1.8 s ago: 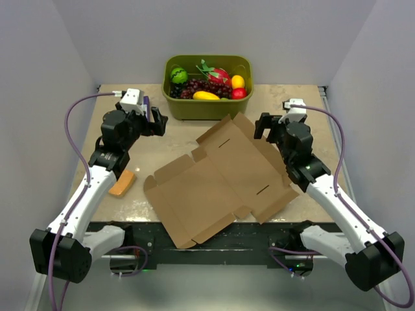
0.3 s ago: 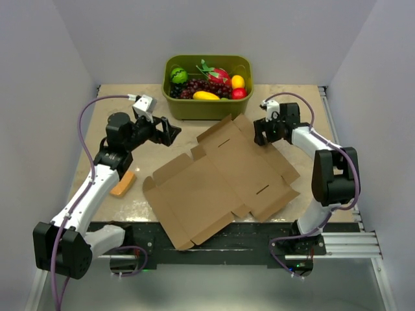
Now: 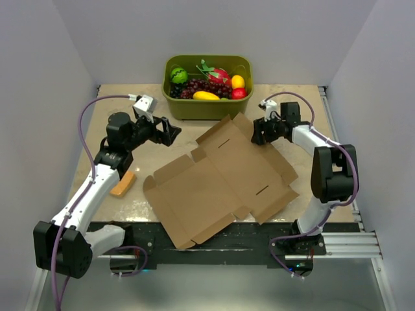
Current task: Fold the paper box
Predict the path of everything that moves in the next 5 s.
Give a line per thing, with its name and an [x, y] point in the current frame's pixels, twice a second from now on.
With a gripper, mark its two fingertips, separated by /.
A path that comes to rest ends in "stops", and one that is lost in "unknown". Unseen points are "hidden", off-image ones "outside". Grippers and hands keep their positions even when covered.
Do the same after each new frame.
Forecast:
brown cardboard box: [219, 181] [224, 183] [217, 173] [216, 172] [215, 173] [213, 178] [211, 181] [208, 184] [204, 183] [202, 184] [207, 185]
robot's left gripper: [162, 119]/[180, 128] [164, 120]/[182, 130] [169, 117]/[186, 128] [167, 111]/[186, 123] [180, 114]/[186, 118] [177, 123]/[177, 123] [171, 134]/[171, 134] [167, 133]/[167, 133] stops
robot's right gripper: [252, 140]/[263, 135] [254, 137]/[254, 137] [234, 118]/[235, 118] [226, 115]/[226, 115] [224, 118]/[224, 117] [224, 126]/[238, 113] [237, 116]/[250, 118] [224, 122]/[228, 136] [224, 126]/[224, 143] [223, 124]/[222, 142] [225, 128]/[224, 135]

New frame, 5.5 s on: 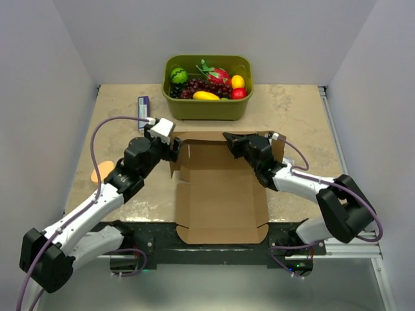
robot's left gripper: [164, 133]/[181, 141] [182, 128]/[199, 132] [185, 132]/[202, 132] [184, 135]/[200, 134] [180, 138]/[197, 137] [188, 143]/[203, 141] [195, 140]/[205, 140] [189, 146]/[203, 148] [179, 165]/[193, 165] [181, 169]/[190, 169] [192, 174]/[200, 174]

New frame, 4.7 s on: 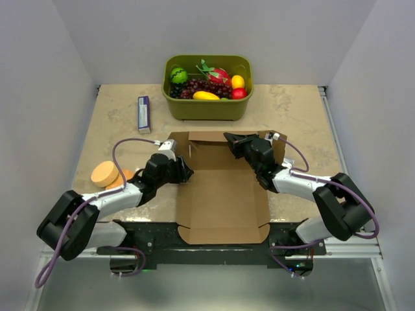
brown cardboard box: [224, 184] [227, 183] [228, 183] [227, 182] [224, 177] [225, 176] stops
robot's left gripper: [185, 170]/[193, 170] [196, 175]/[204, 175] [202, 176]/[210, 177] [193, 159]/[207, 163] [163, 141]/[182, 145] [142, 130]/[163, 133] [145, 141]/[164, 144] [148, 159]/[166, 161] [151, 166]/[167, 166] [173, 188]/[184, 187] [176, 187]/[184, 186]
robot's right gripper: [225, 134]/[225, 135] [225, 134]/[225, 134] [226, 133]/[226, 133] [223, 133]/[223, 134] [216, 131]/[216, 132] [214, 134]/[214, 134] [215, 134]/[216, 135] [217, 134]/[217, 134] stops

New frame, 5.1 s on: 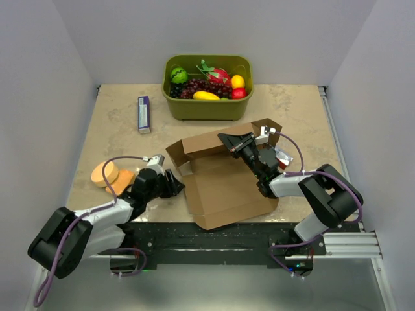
robot's left gripper: [176, 185]/[184, 185] [177, 184]/[180, 184] [171, 176]/[175, 176] [173, 174]/[188, 177] [177, 167]/[188, 167] [174, 164]/[177, 164] [175, 162]/[175, 162] [181, 165]/[181, 165] [181, 166]/[181, 166] [178, 157]/[178, 157] [180, 151]/[180, 151]
robot's right gripper: [220, 134]/[220, 134] [220, 134]/[220, 134] [221, 134]/[221, 135] [222, 135]/[222, 135] [222, 134]/[222, 135] [222, 134]/[222, 135] [224, 132]/[224, 132] [226, 132]/[226, 132] [226, 132]/[226, 133] [228, 130]/[230, 134] [225, 135]/[234, 140]

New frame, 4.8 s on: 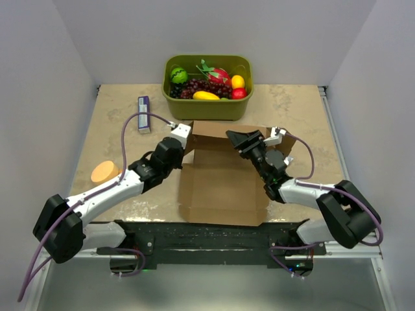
brown cardboard box: [228, 172] [231, 174] [234, 176] [234, 180] [234, 184] [234, 188] [233, 189] [233, 189] [234, 189] [235, 190] [237, 190]
robot's left gripper: [179, 152]/[179, 152] [181, 151]/[181, 151] [183, 150]/[183, 150] [185, 151]/[185, 151] [186, 163]/[186, 163] [187, 163]/[187, 163] [187, 163]/[187, 163] [187, 163]/[187, 163] [187, 163]/[187, 163] [188, 164]/[188, 164] [192, 168]/[192, 168]
robot's right gripper: [227, 132]/[234, 137] [222, 141]/[232, 143] [200, 174]/[207, 171] [188, 183]/[191, 182] [190, 182]/[194, 181] [190, 179]/[201, 175] [204, 171]/[216, 172] [215, 156]/[222, 164] [223, 140]/[231, 154] [228, 142]/[234, 153] [231, 148]/[232, 151]

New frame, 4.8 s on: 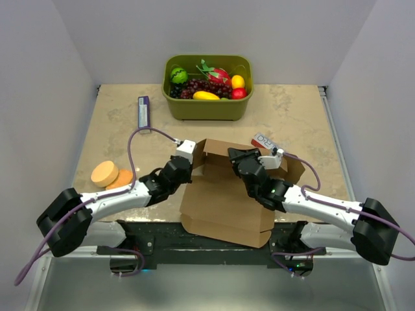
brown cardboard box: [237, 190] [238, 190] [238, 190] [239, 190] [239, 190] [239, 189] [239, 188] [239, 186] [238, 185] [236, 184] [233, 181]
robot's left gripper: [190, 166]/[190, 166] [188, 166]/[202, 173] [169, 149]/[186, 156] [174, 155]/[187, 159] [191, 159]/[201, 168] [201, 160]/[209, 169] [204, 157]/[211, 164] [204, 155]/[209, 160] [205, 153]/[206, 154] [203, 150]/[205, 150] [202, 148]/[203, 149]
robot's right gripper: [230, 149]/[233, 154] [231, 148]/[231, 149] [231, 148]/[232, 149] [231, 148]/[232, 148] [230, 147]/[231, 148] [230, 147]/[230, 147] [229, 146]/[230, 147] [229, 146]/[229, 146] [229, 145]/[229, 146] [229, 145]/[229, 146] [225, 145]/[232, 155]

